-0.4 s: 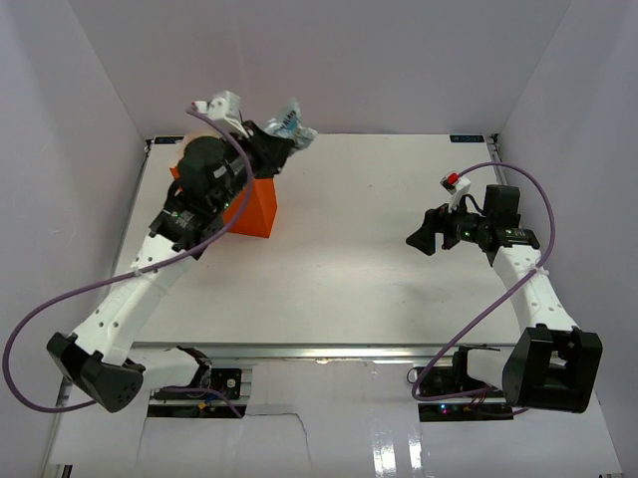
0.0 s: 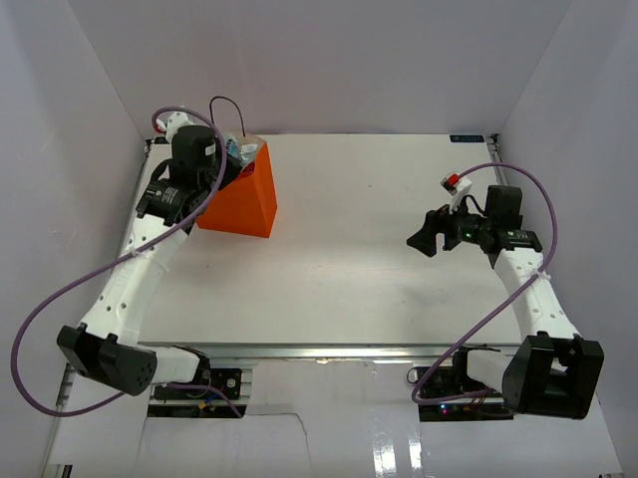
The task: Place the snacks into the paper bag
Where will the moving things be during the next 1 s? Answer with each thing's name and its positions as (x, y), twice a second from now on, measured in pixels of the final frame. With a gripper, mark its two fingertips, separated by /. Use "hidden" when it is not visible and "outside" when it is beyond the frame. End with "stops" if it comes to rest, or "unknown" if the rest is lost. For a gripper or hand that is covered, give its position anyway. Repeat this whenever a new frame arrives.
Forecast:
robot's left gripper: (234, 163)/(236, 160) (221, 153)/(244, 133) (225, 186)/(256, 193)
robot's right gripper: (408, 240)/(427, 227) (409, 242)/(431, 227) (432, 221)/(462, 211)

